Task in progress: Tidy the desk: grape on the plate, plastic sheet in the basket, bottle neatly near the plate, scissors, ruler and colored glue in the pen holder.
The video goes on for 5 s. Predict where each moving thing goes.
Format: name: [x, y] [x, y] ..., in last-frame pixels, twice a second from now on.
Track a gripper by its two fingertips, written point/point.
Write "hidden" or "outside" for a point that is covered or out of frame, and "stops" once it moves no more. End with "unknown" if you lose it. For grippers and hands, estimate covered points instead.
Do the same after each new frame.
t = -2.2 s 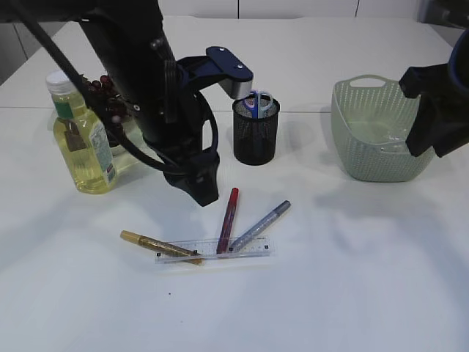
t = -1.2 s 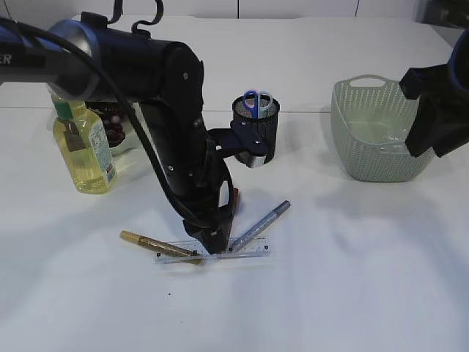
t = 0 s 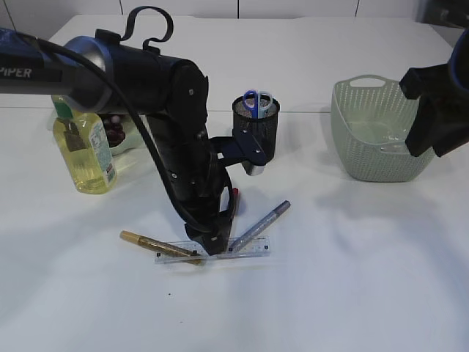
clear plastic ruler: [213, 249] [213, 249] [213, 249] [212, 248] [212, 246] [211, 245] [209, 246] [212, 244] [215, 230] [224, 212] [238, 192]
robot's left gripper: [206, 219]/[217, 250] [206, 219]/[217, 250] [204, 227]/[215, 257] [207, 231]/[218, 262] [204, 232]/[213, 262] [204, 241]/[209, 256] [203, 243]/[208, 259] [207, 239]/[213, 254] [209, 230]/[218, 244] [214, 216]/[227, 227] [232, 198]/[246, 207]

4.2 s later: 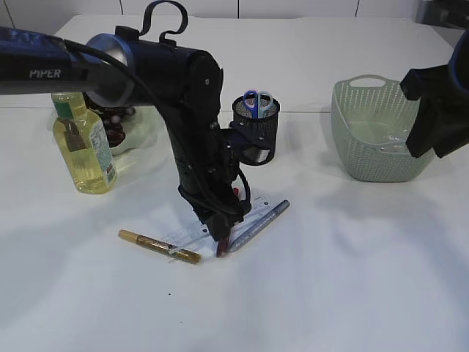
clear plastic ruler: [215, 225] [229, 205] [240, 178] [244, 102] [248, 38] [253, 44] [258, 49] [259, 57] stops
robot's left gripper: [211, 223]/[221, 236] [214, 216]/[227, 227] [235, 176]/[250, 183] [238, 124]/[254, 130] [243, 44]/[261, 47] [252, 50]/[269, 53] [259, 55]/[276, 58] [257, 64]/[273, 66] stops
robot's right gripper: [413, 150]/[435, 150] [412, 150]/[435, 150] [416, 150]/[439, 150] [417, 151]/[440, 150] [418, 151]/[440, 150] [425, 151]/[448, 150] [427, 152]/[449, 150] stops

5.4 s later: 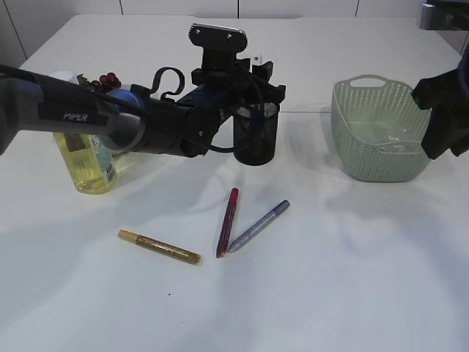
clear plastic ruler: [254, 103] [250, 113] stops
robot's left gripper: [255, 64]/[274, 67] [256, 59]/[276, 62] [255, 49]/[275, 52] [232, 90]/[253, 95] [182, 149]/[204, 155] [190, 177]/[211, 182] [216, 191]/[235, 195] [222, 204]/[240, 208] [223, 210]/[240, 213] [223, 216]/[239, 219] [227, 218]/[231, 219]
robot's right gripper: [429, 151]/[451, 149] [429, 151]/[451, 149] [426, 151]/[449, 150] [415, 149]/[439, 151] [411, 148]/[435, 151] stops

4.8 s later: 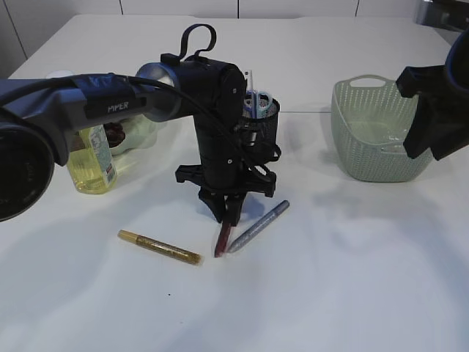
red glitter glue pen: [227, 222] [225, 221] [224, 212] [226, 196] [243, 156] [262, 68] [248, 43] [249, 52] [250, 60] [245, 61] [247, 72]
robot's left gripper: [225, 218]/[236, 220] [226, 217]/[229, 218] [228, 201]/[230, 201] [229, 193]/[232, 193] [247, 159]/[250, 159] [262, 59]/[265, 59] [252, 38]/[255, 37] [255, 59]/[257, 58] [253, 57]/[257, 57] [248, 58]/[254, 57] [247, 61]/[255, 61]

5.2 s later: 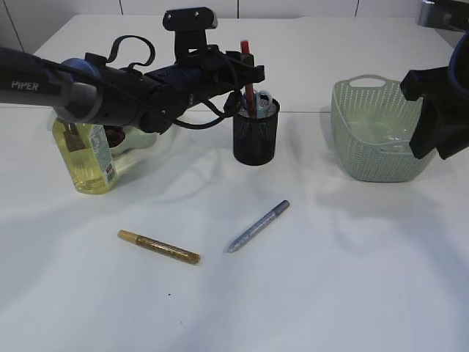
red glitter glue pen: [248, 83] [260, 126] [260, 126] [260, 126] hidden hidden [260, 126] stops
robot's left gripper: [246, 62]/[255, 61] [245, 63]/[254, 63] [217, 72]/[228, 74] [217, 127]/[229, 132] [227, 178]/[238, 184] [255, 202]/[265, 209] [257, 217]/[268, 225] [267, 212]/[277, 220] [264, 217]/[275, 225] [263, 224]/[273, 231] [263, 226]/[267, 229]

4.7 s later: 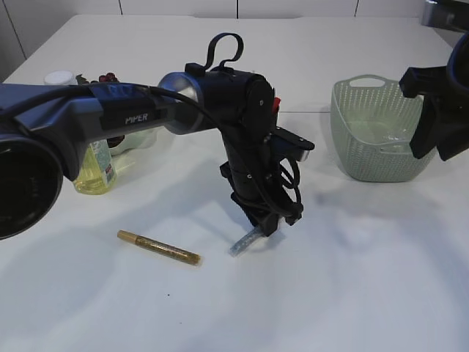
silver glitter glue pen: [262, 230] [257, 230] [254, 231] [251, 227] [251, 214] [251, 201] [245, 133] [253, 62] [252, 45] [249, 61] [248, 65]
robot's left gripper: [263, 224]/[273, 232] [262, 226]/[265, 229] [256, 231]/[258, 233] [255, 224]/[258, 226] [255, 206]/[258, 207] [254, 198]/[258, 199] [245, 134]/[249, 135] [257, 57]/[260, 57] [255, 47]/[258, 47] [251, 60]/[254, 61] [253, 55]/[256, 56]

